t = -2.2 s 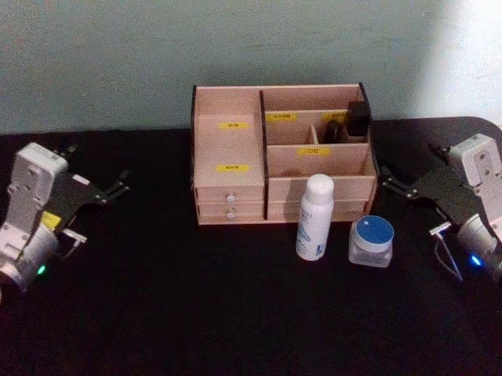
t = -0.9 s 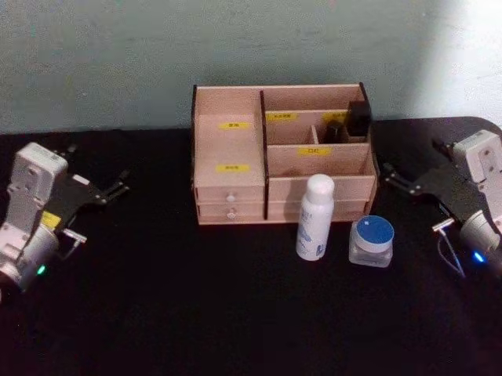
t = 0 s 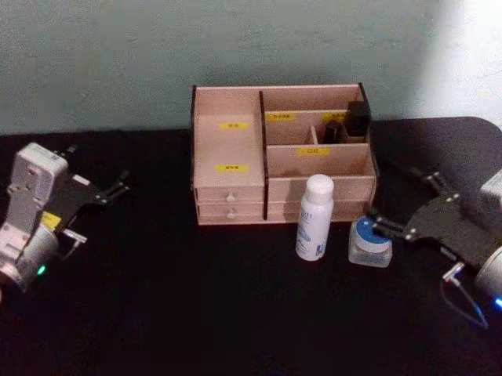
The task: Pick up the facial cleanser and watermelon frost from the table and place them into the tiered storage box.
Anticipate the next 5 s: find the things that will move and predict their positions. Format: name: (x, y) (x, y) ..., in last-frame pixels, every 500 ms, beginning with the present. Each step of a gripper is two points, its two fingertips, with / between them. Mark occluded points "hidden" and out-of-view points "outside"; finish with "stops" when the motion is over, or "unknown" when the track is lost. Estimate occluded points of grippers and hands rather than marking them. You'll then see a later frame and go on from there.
white spray bottle: (315, 218) (315, 218) (315, 218) (315, 218) (315, 218) (317, 216) (318, 214) (322, 207) (327, 155) (322, 110) (315, 93)
robot's right gripper: (370, 207)/(412, 172) (333, 229)/(369, 192) (313, 230)/(347, 197) (302, 224)/(336, 193) (302, 222)/(336, 192) (305, 218)/(331, 195) (308, 215)/(328, 197) (311, 209)/(331, 191) (318, 149)/(340, 133) (312, 107)/(336, 93) (304, 91)/(328, 78)

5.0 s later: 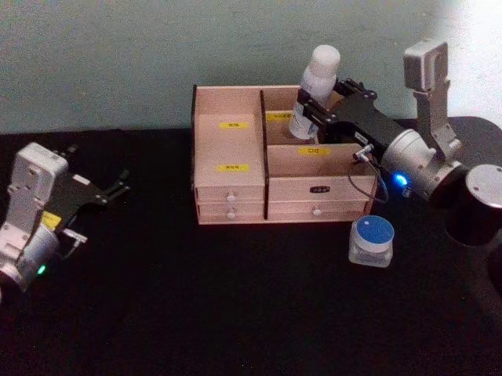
white spray bottle: (315, 92) (303, 95) (302, 105) (301, 116) (300, 119) stops
robot's right gripper: (303, 91)/(327, 78) (293, 94)/(315, 81) (291, 108)/(312, 95) (291, 118)/(312, 106) (291, 117)/(313, 105) (285, 121)/(320, 101) (288, 116)/(325, 94) (323, 120)/(362, 97) (371, 174)/(410, 147) (379, 219)/(415, 194) (370, 235)/(405, 209)

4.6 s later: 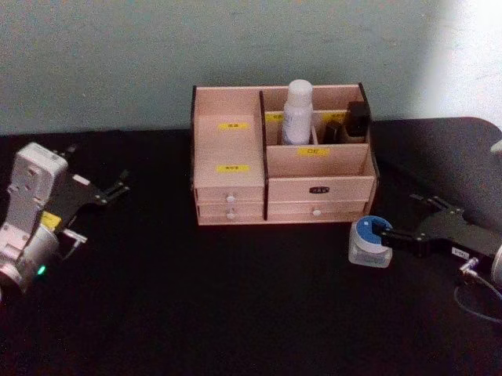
clear jar with blue lid: (371, 242) (371, 242) (371, 242) (371, 242) (371, 242) (371, 241) (372, 240) (371, 238) (356, 227) (323, 203) (284, 176)
robot's right gripper: (376, 223)/(412, 198) (370, 236)/(404, 211) (364, 243)/(397, 218) (362, 244)/(395, 219) (362, 243)/(395, 218) (362, 242)/(393, 219) (366, 239)/(389, 221) (366, 239)/(389, 221) (358, 230)/(380, 210) (321, 205)/(342, 183) (279, 176)/(298, 154)

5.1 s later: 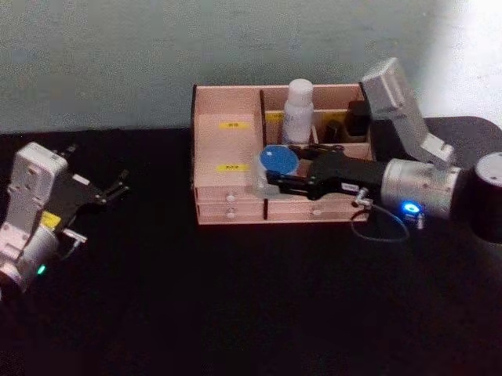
clear jar with blue lid: (275, 171) (246, 158) (241, 150) (238, 145) (236, 147) stops
robot's right gripper: (271, 172)/(290, 150) (239, 158)/(258, 137) (230, 150)/(249, 131) (230, 144)/(250, 126) (230, 145)/(250, 126) (227, 149)/(255, 122) (231, 142)/(259, 114) (275, 170)/(302, 137) (387, 164)/(428, 139) (416, 175)/(465, 156) (410, 182)/(457, 163)

